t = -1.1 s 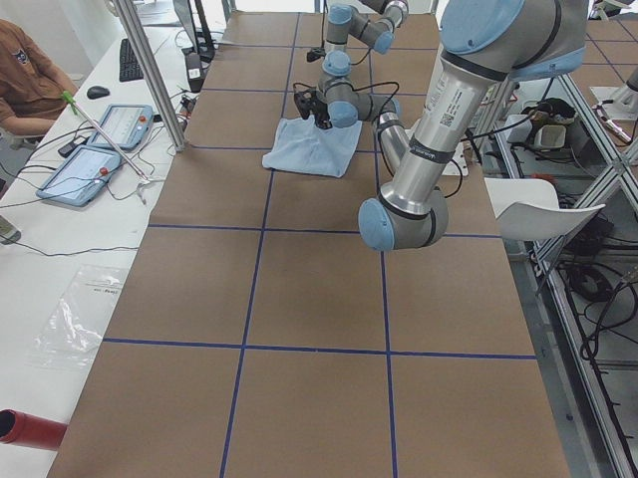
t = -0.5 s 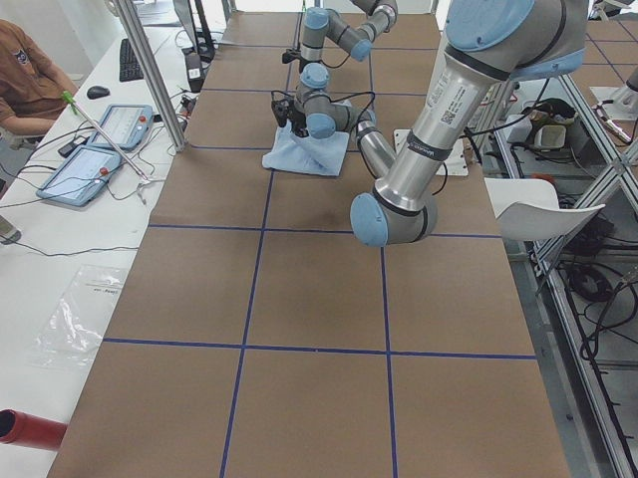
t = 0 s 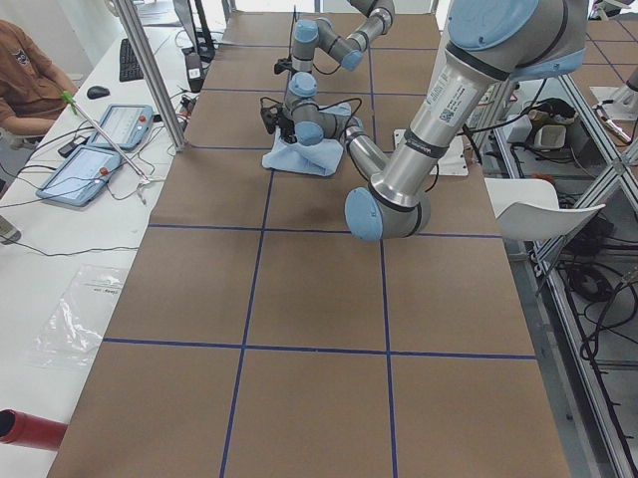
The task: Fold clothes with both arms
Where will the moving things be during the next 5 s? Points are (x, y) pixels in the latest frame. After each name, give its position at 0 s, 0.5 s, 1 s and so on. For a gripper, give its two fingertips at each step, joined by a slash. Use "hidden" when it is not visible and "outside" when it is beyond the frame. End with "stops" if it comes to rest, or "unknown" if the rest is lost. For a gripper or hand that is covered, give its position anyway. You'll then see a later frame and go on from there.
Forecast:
robot's left gripper: (283, 140)/(283, 140) (277, 139)/(277, 139) (278, 140)/(274, 130) (277, 148)/(269, 127) (276, 165)/(271, 143) (257, 203)/(259, 180) (232, 264)/(246, 240) (238, 293)/(256, 267) (247, 321)/(262, 292) (252, 343)/(265, 311) (257, 353)/(270, 320)
robot's right gripper: (298, 113)/(298, 113) (290, 114)/(290, 114) (285, 116)/(290, 112) (280, 113)/(289, 104) (272, 90)/(276, 79) (274, 59)/(273, 47) (293, 44)/(289, 33) (304, 35)/(301, 25) (308, 23)/(307, 15) (310, 13)/(312, 7) (314, 13)/(316, 7)

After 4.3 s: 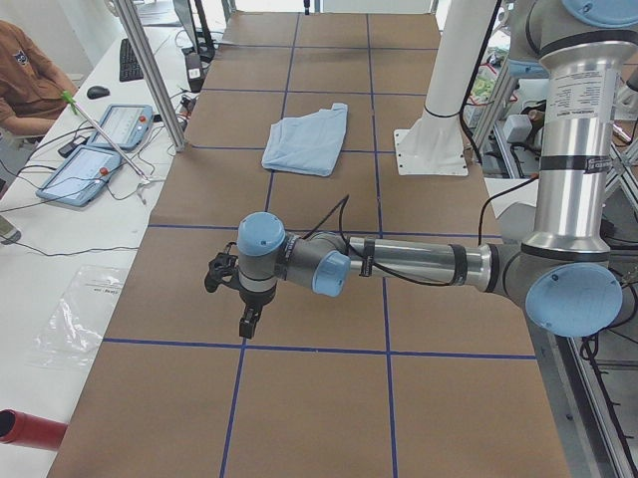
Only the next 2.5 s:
robot's left gripper: (250, 333)/(262, 301) (255, 351)/(268, 318) stops
robot's right gripper: (308, 16)/(309, 9) (312, 13)/(314, 7) (318, 13)/(320, 6) stops

